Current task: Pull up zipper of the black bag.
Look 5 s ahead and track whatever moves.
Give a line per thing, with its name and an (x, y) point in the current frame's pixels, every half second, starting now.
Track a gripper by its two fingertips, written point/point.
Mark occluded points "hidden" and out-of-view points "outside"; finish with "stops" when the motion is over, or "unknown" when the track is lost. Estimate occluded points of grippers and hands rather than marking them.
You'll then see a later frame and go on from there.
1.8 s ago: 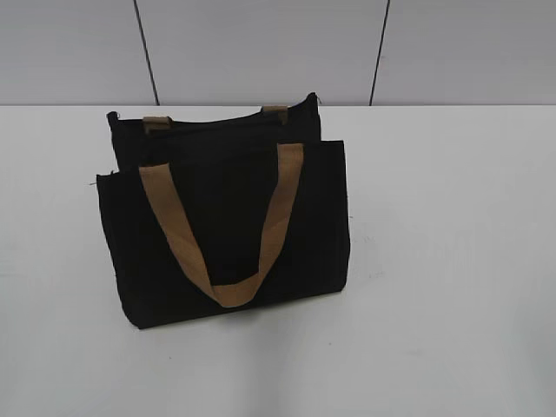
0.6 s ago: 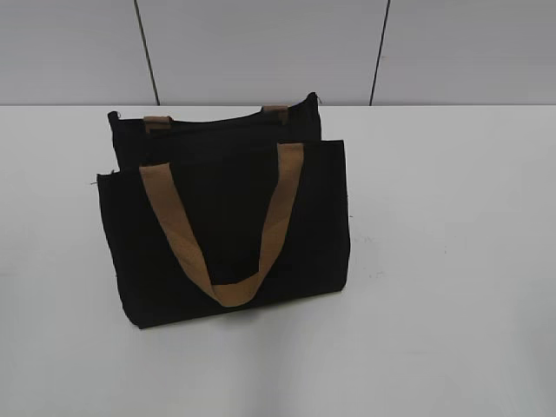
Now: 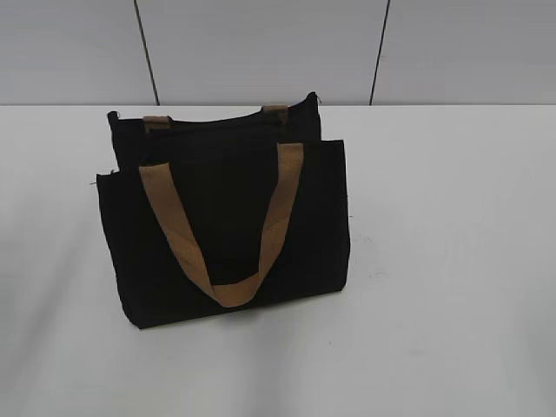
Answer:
metal zipper pull with ring: hidden hidden hidden hidden hidden (76, 114) (105, 130) (122, 139) (118, 138) stops
robot's left gripper: outside (27, 192)/(73, 216) (112, 218)/(145, 242) (131, 210)/(160, 233) (155, 225)/(157, 227) (127, 191)/(128, 192) (61, 131)/(63, 133) (46, 118)/(49, 120) (42, 95)/(44, 97) (41, 95)/(44, 97) (42, 89)/(44, 91)
robot's right gripper: outside outside outside outside outside outside outside outside outside outside (337, 116)/(372, 92)

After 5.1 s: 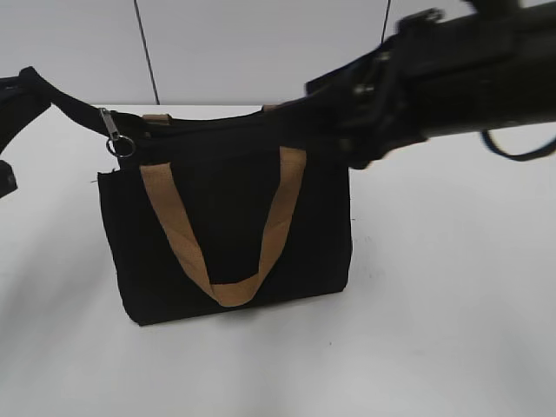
metal zipper pull with ring: (116, 136) (116, 135) (112, 134) (110, 133) (108, 132) (110, 126) (138, 125) (199, 126) (244, 122) (263, 125) (282, 129)
robot's left gripper: (42, 89)/(44, 91) (42, 89)/(44, 91) (42, 89)/(44, 91) (42, 89)/(44, 91) (42, 90)/(44, 91) (42, 90)/(44, 92) (36, 85)/(39, 87) (30, 80)/(32, 82) (21, 72)/(23, 73) (19, 71)/(22, 72) (14, 68)/(20, 71)
robot's right gripper: (287, 122)/(323, 96) (120, 160)/(156, 131) (95, 178)/(131, 149) (93, 169)/(121, 147) (107, 153)/(120, 145) (114, 148)/(114, 148) (151, 132)/(151, 132) (211, 134)/(211, 134) (267, 125)/(267, 125) (326, 115)/(326, 115) (318, 104)/(345, 100)

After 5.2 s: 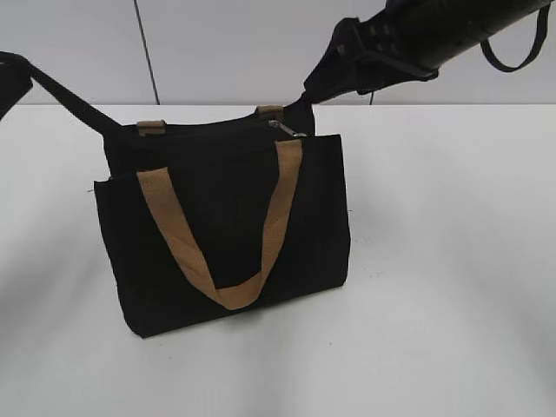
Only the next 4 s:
robot's left gripper: (5, 66)/(27, 74) outside/(13, 141) outside outside outside outside outside stops
robot's right gripper: (313, 95)/(354, 88) (319, 74)/(363, 66) (321, 80)/(364, 71) (447, 122)/(495, 112) outside outside outside stops

